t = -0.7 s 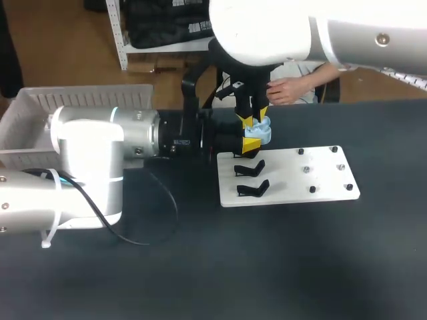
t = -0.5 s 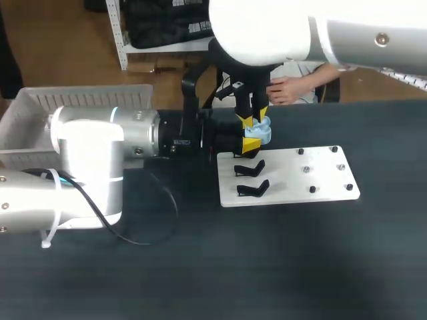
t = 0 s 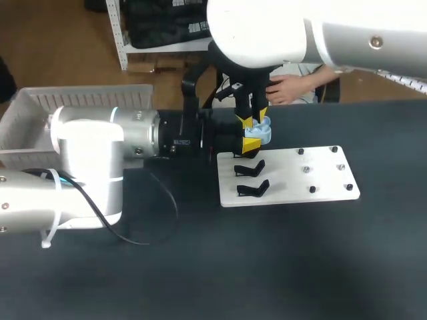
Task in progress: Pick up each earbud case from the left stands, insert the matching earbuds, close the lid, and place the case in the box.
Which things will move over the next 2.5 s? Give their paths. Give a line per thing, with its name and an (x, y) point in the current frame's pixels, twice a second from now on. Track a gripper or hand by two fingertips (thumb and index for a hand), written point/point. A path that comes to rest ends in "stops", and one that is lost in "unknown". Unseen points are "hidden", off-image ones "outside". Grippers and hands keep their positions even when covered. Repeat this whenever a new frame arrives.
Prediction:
human hand: (269, 79)/(265, 90) (270, 76)/(264, 90) (269, 77)/(265, 92) (271, 84)/(268, 93) (271, 93)/(266, 103) (270, 94)/(267, 103)
robot's right gripper: (252, 126)/(258, 122) (252, 128)/(258, 124) (250, 129)/(258, 124) (254, 102)/(293, 91) (259, 115)/(299, 109) (267, 113)/(309, 106)

